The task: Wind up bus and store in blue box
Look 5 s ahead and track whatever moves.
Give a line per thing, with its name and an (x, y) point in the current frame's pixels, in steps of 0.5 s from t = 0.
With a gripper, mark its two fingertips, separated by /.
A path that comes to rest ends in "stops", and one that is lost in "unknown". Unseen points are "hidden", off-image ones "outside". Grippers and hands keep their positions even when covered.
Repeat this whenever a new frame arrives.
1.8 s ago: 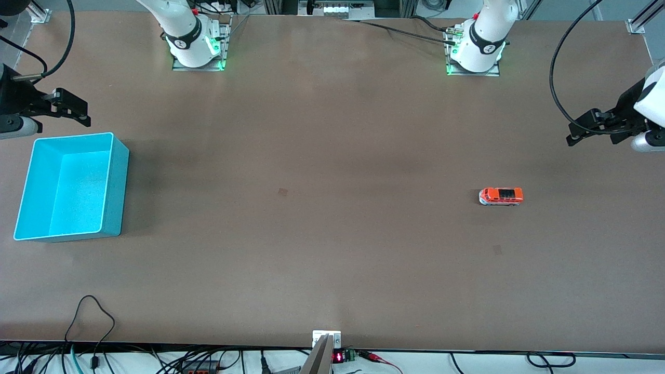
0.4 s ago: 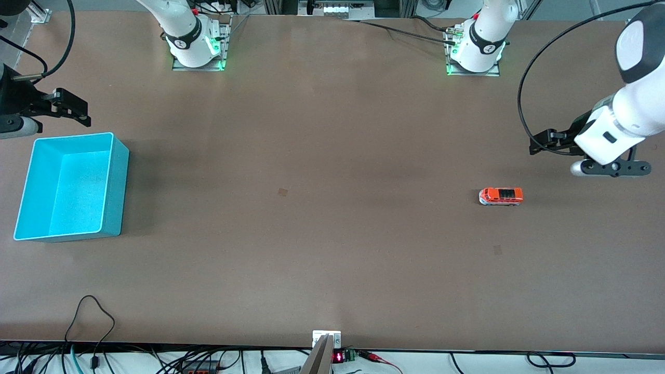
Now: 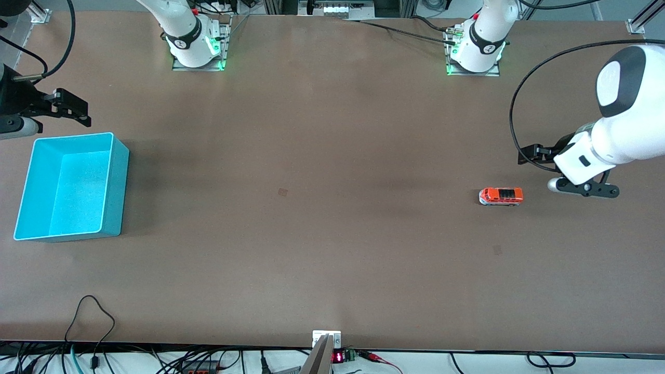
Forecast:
orange toy bus: (501, 196) (501, 196) (501, 196) (501, 196) (501, 196) (501, 196) (501, 196) (501, 196) (501, 196) (510, 196) (529, 195)
robot's left gripper: (521, 161)/(555, 166) (518, 171)/(547, 189) (522, 181)/(539, 208) (511, 179)/(517, 207) (504, 181)/(509, 208) (500, 181)/(504, 208) (500, 182)/(504, 208) (501, 189)/(502, 205) (501, 190)/(502, 205) (506, 190)/(507, 205) (532, 187)/(533, 202)

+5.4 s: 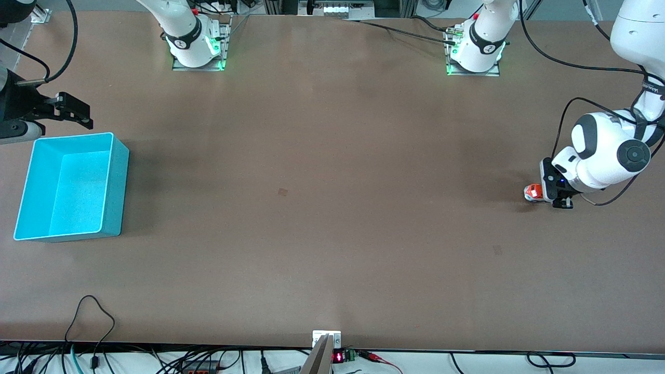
orange toy bus: (545, 193) (543, 190) (507, 189) (465, 188) (384, 188) (303, 188) (256, 188) (239, 188) (222, 188) (216, 188) (216, 188)
robot's left gripper: (545, 186)/(547, 200) (557, 177)/(559, 201) (564, 172)/(563, 202) (525, 176)/(527, 207) (505, 184)/(521, 214) (521, 197)/(554, 215) (558, 199)/(597, 208) (573, 181)/(610, 180) (564, 173)/(603, 173) (564, 168)/(602, 167) (566, 168)/(604, 166)
robot's right gripper: (47, 131)/(90, 126) (47, 131)/(91, 125) (48, 131)/(91, 125) (48, 131)/(91, 125) (49, 131)/(92, 125) (50, 131)/(93, 125) (63, 135)/(105, 128) (79, 141)/(118, 133) (96, 137)/(131, 129) (133, 154)/(158, 133) (174, 175)/(184, 148)

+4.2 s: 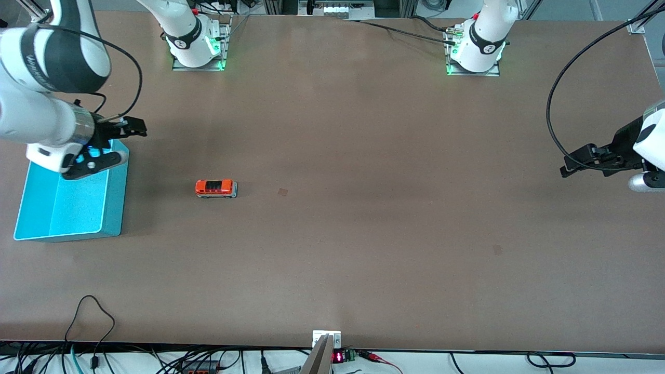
orange toy bus: (216, 188) (216, 188) (216, 188) (216, 188) (216, 188) (216, 188) (203, 182) (187, 175) (133, 169) (84, 172) (76, 176)
robot's left gripper: (564, 173)/(602, 172) (565, 167)/(603, 166) (569, 168)/(607, 167) (565, 159)/(604, 160) stops
robot's right gripper: (109, 144)/(142, 133) (145, 164)/(163, 139) (188, 177)/(195, 151) (204, 186)/(206, 160) (211, 195)/(213, 170) (214, 196)/(216, 176) (208, 192)/(213, 177) (176, 177)/(189, 166) (121, 167)/(138, 161) (75, 169)/(93, 166) (65, 177)/(83, 175)

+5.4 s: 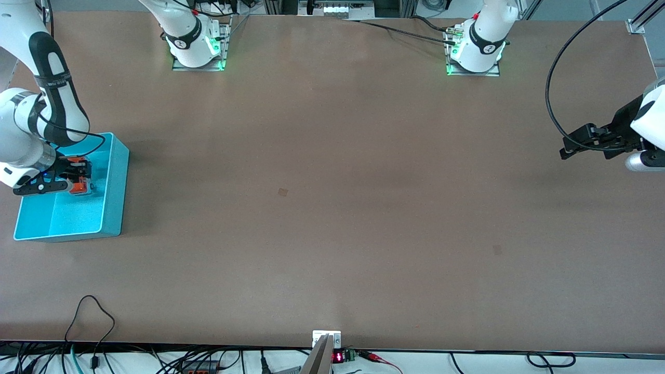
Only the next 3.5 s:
robot's right gripper: (71, 177)/(88, 175) (69, 176)/(93, 174) (54, 183)/(85, 178) (25, 187)/(63, 178) (38, 154)/(79, 145) (44, 135)/(86, 127) (50, 135)/(91, 127) (58, 134)/(99, 128)

